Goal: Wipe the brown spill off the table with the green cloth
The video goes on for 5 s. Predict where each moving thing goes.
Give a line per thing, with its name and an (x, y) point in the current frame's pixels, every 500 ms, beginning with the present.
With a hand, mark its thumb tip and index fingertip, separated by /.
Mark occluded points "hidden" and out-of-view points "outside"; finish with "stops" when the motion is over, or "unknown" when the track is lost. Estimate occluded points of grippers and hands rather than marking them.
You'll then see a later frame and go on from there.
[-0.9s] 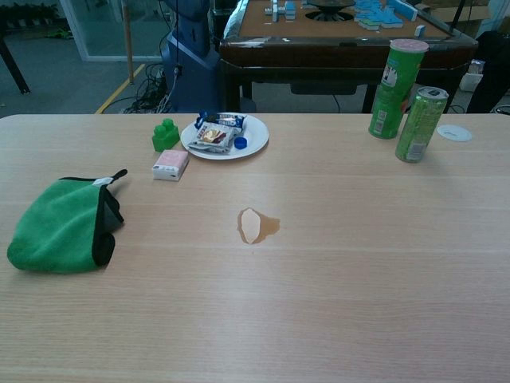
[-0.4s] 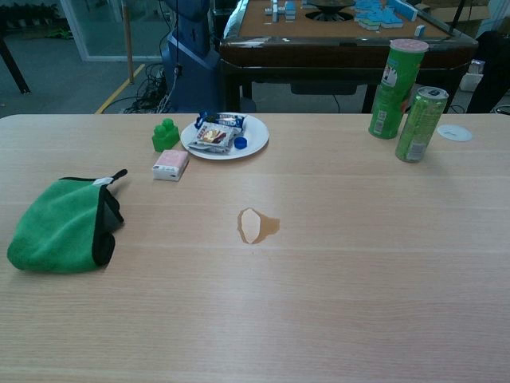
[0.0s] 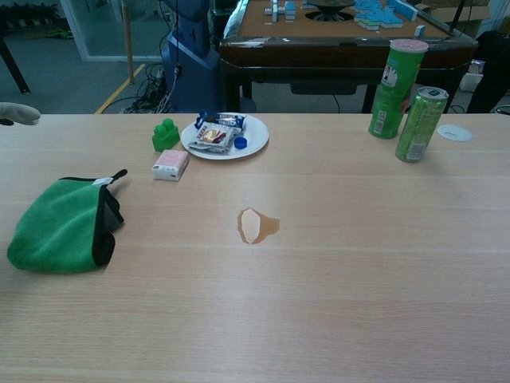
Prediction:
green cloth: (67, 227) (67, 227) (67, 227) (65, 230) (86, 219) (151, 201) (211, 205) (231, 218) (227, 222) (234, 227) (238, 220)
robot hand: (0, 180)/(39, 119) (61, 209)/(110, 154) (61, 222)/(106, 172) (68, 228)/(92, 193) (100, 212)/(107, 185) (165, 191)/(170, 163) (224, 194)/(228, 167) (244, 211)/(248, 185) (236, 221)/(243, 196) (244, 227)/(252, 201) (248, 218)/(254, 193)

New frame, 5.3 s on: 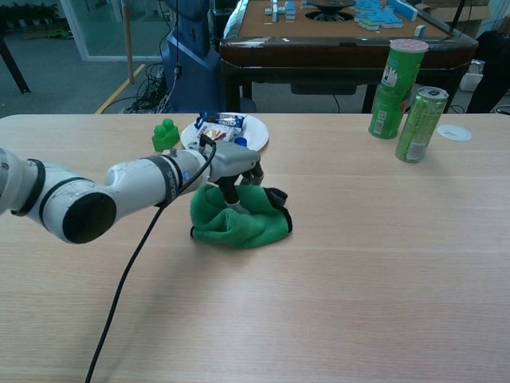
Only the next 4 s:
green cloth: (241, 215) (218, 202) (232, 215) (239, 224) (190, 203) (155, 191) (159, 201) stops
robot hand: (249, 213)/(256, 188) (226, 200)/(232, 176) (241, 213)/(247, 188) (247, 223)/(255, 197) (191, 197)/(198, 171) (152, 178)/(163, 147) (143, 173)/(171, 123) (106, 140)/(123, 82) (20, 137)/(29, 67)

